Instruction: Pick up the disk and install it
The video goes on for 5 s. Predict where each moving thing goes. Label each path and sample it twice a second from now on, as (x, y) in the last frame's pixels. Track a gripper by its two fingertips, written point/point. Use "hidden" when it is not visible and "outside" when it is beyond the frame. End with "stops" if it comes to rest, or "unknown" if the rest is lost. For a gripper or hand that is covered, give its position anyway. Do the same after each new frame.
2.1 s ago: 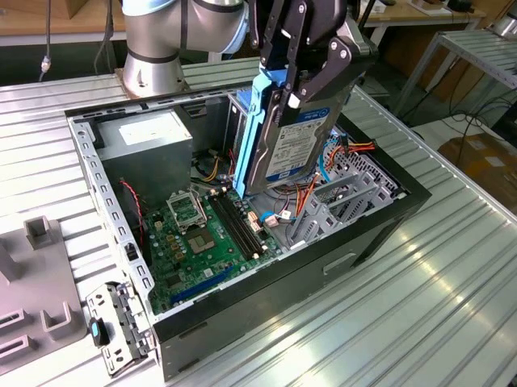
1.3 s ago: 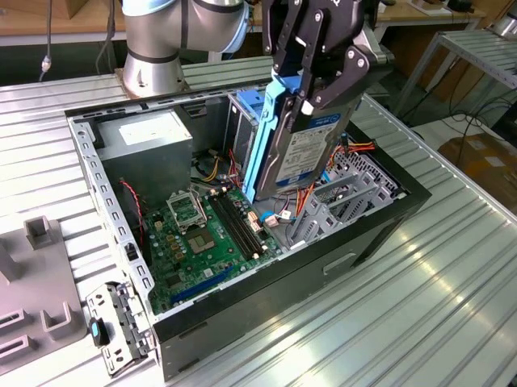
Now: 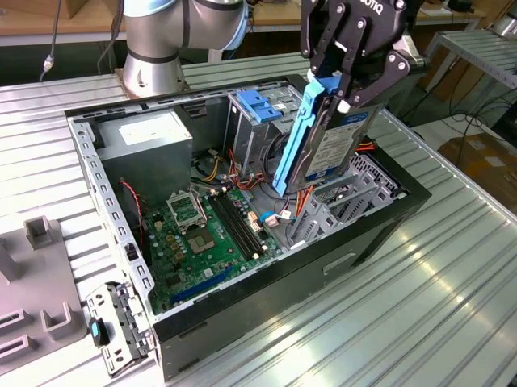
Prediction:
hard disk in blue caddy: (331, 133) (342, 134) (352, 135) (363, 136) (366, 138) (370, 141) (372, 142) (371, 145) (369, 149) (367, 151) (366, 154)
gripper: (322, 107)/(337, 123) (336, 106)/(352, 121) (345, 107)/(361, 122) (351, 113)/(367, 128) (358, 117)/(373, 132) (363, 118)/(378, 132) (363, 120)/(378, 134) (362, 123)/(377, 137) (360, 126)/(375, 141) (358, 130)/(372, 144) (357, 132)/(371, 146)

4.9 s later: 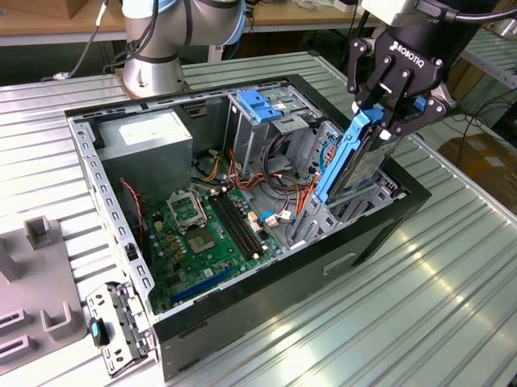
hard disk in blue caddy: (366, 153) (364, 157) (362, 160) (360, 163) (356, 168) (352, 175) (347, 183) (342, 191) (337, 200) (332, 208) (332, 208)
gripper: (357, 132)/(371, 146) (355, 135)/(369, 149) (353, 139)/(367, 153) (351, 142)/(365, 156) (347, 149)/(361, 163) (344, 156)/(356, 170) (340, 162)/(353, 176) (338, 167)/(350, 180) stops

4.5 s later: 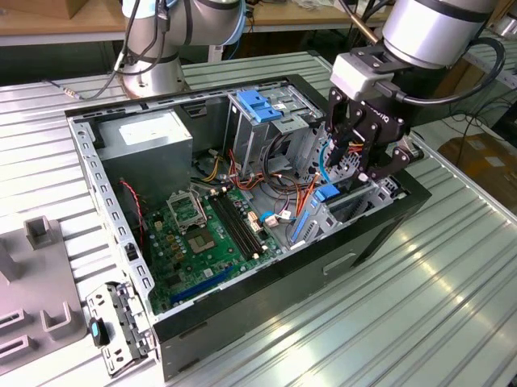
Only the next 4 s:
gripper: (335, 163)/(354, 183) (336, 167)/(352, 184) (347, 176)/(349, 178) (348, 177)/(348, 177) (348, 177)/(348, 177) (348, 177)/(348, 177) (350, 176)/(350, 176) (356, 174)/(356, 174) (362, 171)/(363, 171)

